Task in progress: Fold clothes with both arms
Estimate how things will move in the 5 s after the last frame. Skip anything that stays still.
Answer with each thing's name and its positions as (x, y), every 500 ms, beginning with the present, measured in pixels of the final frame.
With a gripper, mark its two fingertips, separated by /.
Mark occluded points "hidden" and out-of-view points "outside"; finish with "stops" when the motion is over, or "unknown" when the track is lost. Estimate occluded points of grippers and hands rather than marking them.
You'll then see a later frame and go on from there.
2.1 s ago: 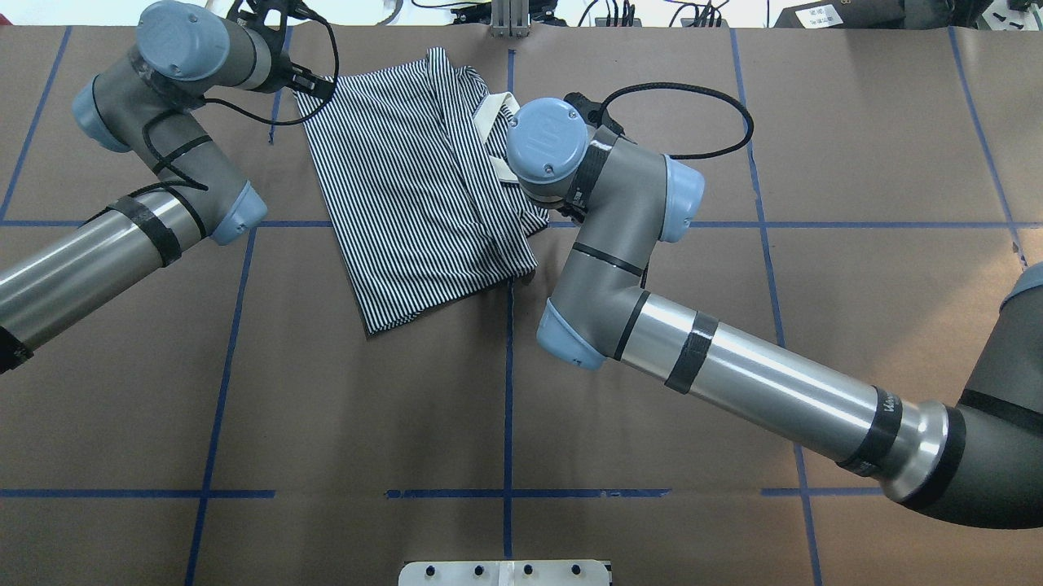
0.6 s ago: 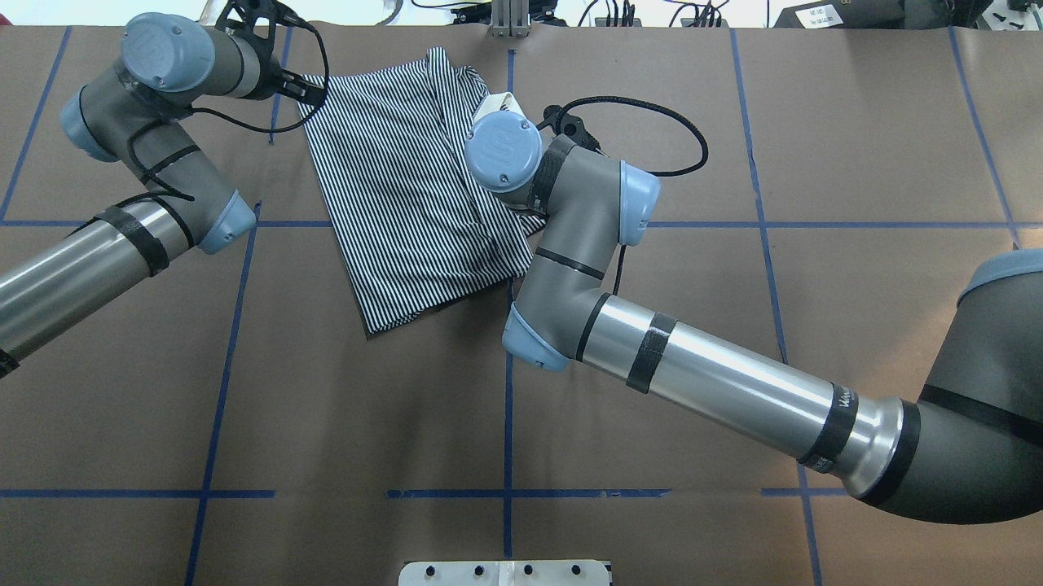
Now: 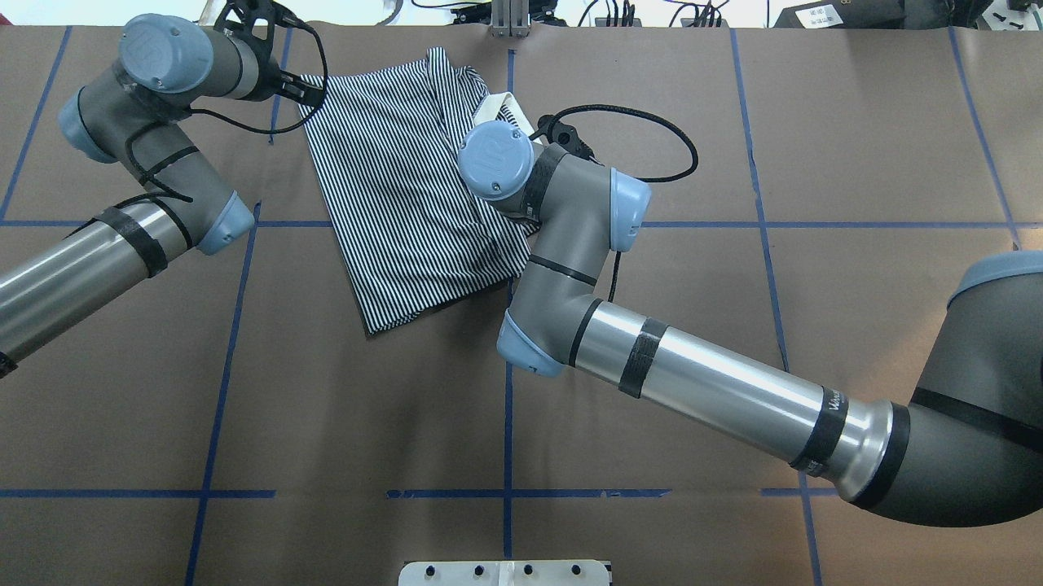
striped shirt with white collar: (422, 187) (424, 189) (443, 208) (462, 227) (501, 261) (510, 270) stops
robot's left gripper: (269, 71)/(319, 95) (270, 71)/(320, 95) (270, 72)/(320, 96) (272, 75)/(322, 99) (274, 75)/(324, 99) (276, 76)/(326, 100) (283, 83)/(332, 106) (283, 86)/(332, 109) stops
robot's right gripper: (527, 204)/(548, 223) (524, 215)/(545, 233) (539, 222)/(540, 223) (578, 260)/(579, 260) (607, 344)/(608, 344) (605, 352)/(631, 366) (580, 354)/(646, 369) (538, 363)/(594, 361) (550, 372)/(585, 363) (558, 377)/(589, 367) (577, 369)/(590, 364)

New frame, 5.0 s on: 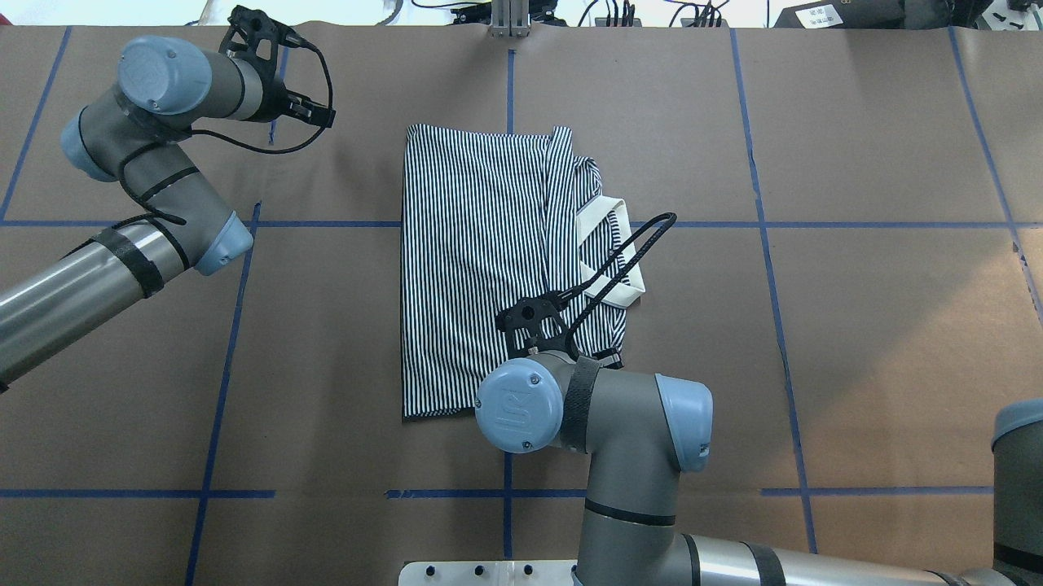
robot's right gripper: (577, 369)/(590, 364) (609, 361)/(618, 358) (638, 365)/(652, 360) (607, 357)/(626, 351) (580, 329)/(599, 324) (579, 330)/(598, 325) (581, 335)/(599, 330) (589, 335)/(589, 335) (595, 334)/(595, 334) (630, 351)/(630, 351) (622, 365)/(637, 363)

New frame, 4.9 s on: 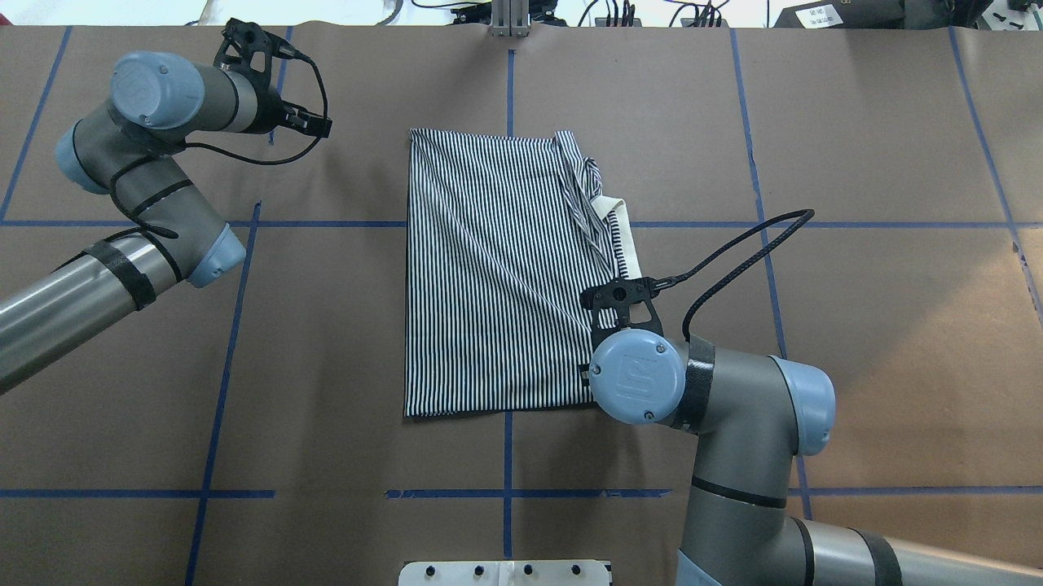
robot's left gripper: (279, 103)/(328, 124) (299, 106)/(347, 124) (329, 178)/(378, 189) (375, 322)/(425, 320) (400, 389)/(433, 378) (403, 403)/(435, 391) (407, 405)/(436, 395) (417, 401)/(431, 396) (425, 399)/(426, 399) stops
robot's right gripper: (630, 364)/(634, 364) (597, 339)/(650, 334) (577, 322)/(644, 328) (585, 318)/(648, 334) (589, 318)/(651, 334) (593, 318)/(655, 335) (594, 318)/(656, 335) (594, 318)/(656, 336) (597, 323)/(643, 347) (587, 338)/(621, 364) (583, 355)/(617, 381)

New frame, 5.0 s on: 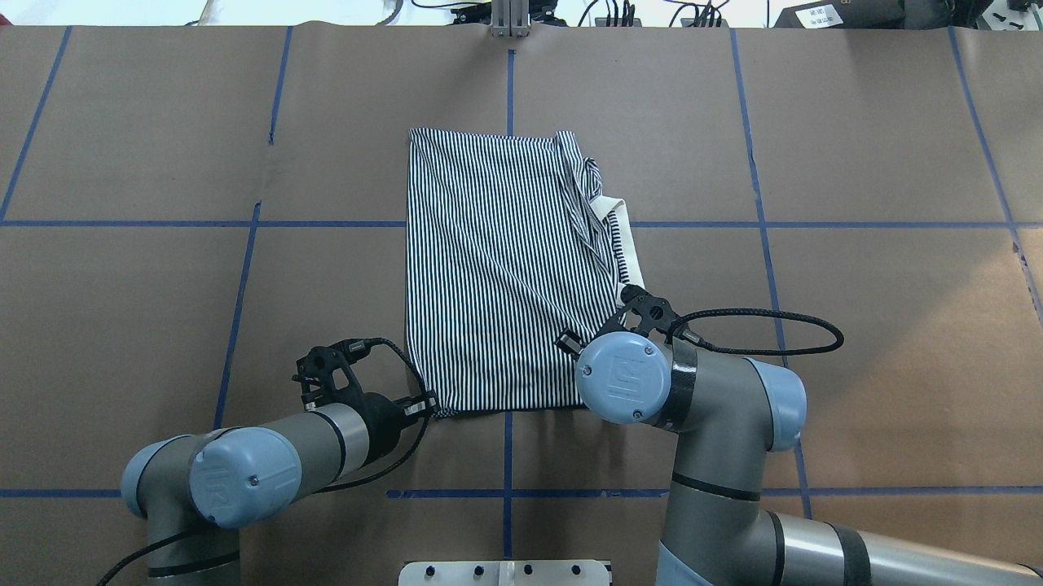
striped shirt with white collar: (515, 273) (515, 273) (516, 277) (518, 291) (520, 309) (520, 349) (520, 313) (523, 307) (521, 298) stops
robot's left gripper: (432, 400)/(433, 399) (432, 400)/(433, 400) (432, 400)/(433, 399) (437, 399)/(438, 399) (432, 408)/(433, 407) (410, 424)/(411, 423) (416, 329)/(417, 329) (422, 241)/(423, 241) (422, 211)/(423, 211) (418, 208)/(427, 208) (384, 191)/(437, 199)
robot's right gripper: (583, 355)/(617, 381) (584, 359)/(618, 385) (595, 366)/(608, 377) (598, 366)/(601, 368) (599, 380)/(602, 382) (607, 395)/(610, 398) (596, 328)/(599, 330) (585, 275)/(588, 276) (585, 262)/(587, 264) (584, 250)/(594, 256) (551, 219)/(601, 243)

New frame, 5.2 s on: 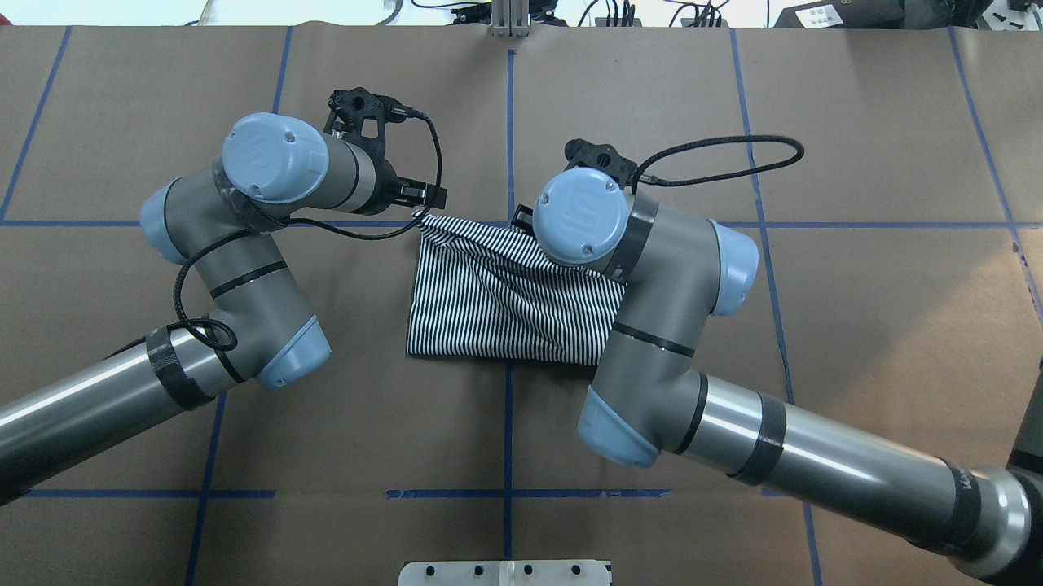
robot's left gripper: (380, 190)/(436, 199) (381, 189)/(436, 199) (382, 188)/(437, 198) (383, 189)/(438, 199) (386, 199)/(441, 209) (417, 249)/(471, 258) (418, 266)/(473, 274) (408, 212)/(462, 218) (357, 129)/(412, 143) (339, 130)/(393, 147) (250, 130)/(301, 159)
robot's right gripper: (537, 234)/(593, 257) (523, 295)/(582, 305) (538, 282)/(595, 289) (558, 230)/(614, 239) (597, 152)/(653, 161) (606, 139)/(664, 147) (613, 143)/(672, 151) (618, 146)/(676, 155) (626, 152)/(685, 160) (670, 168)/(730, 174) (848, 199)/(916, 196)

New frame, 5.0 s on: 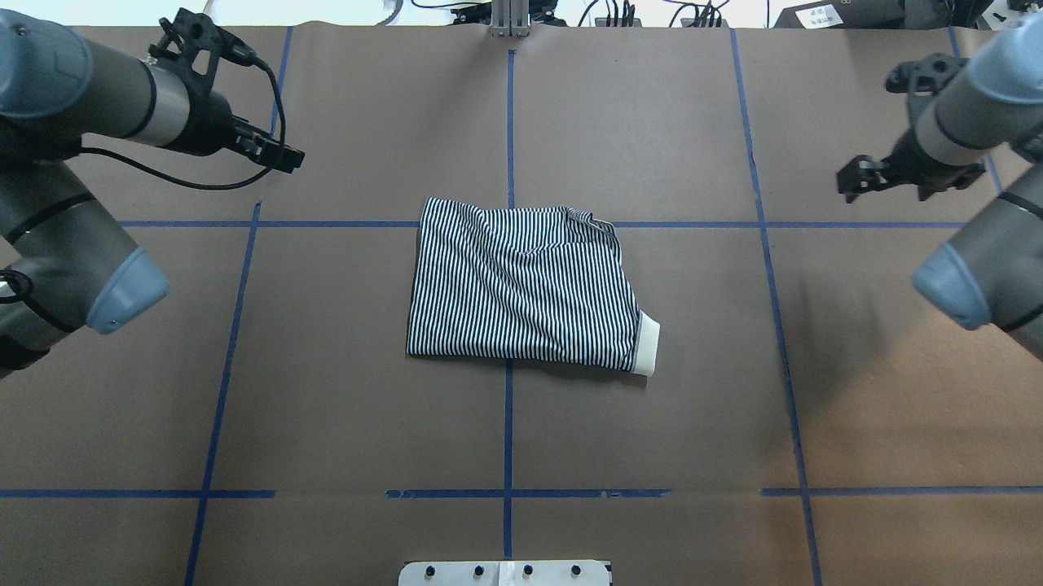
robot's left gripper: (248, 130)/(299, 160) (150, 157)/(205, 179) outside/(22, 192) outside outside outside outside outside outside outside outside
robot's right gripper: (855, 200)/(922, 197) outside outside outside outside stops

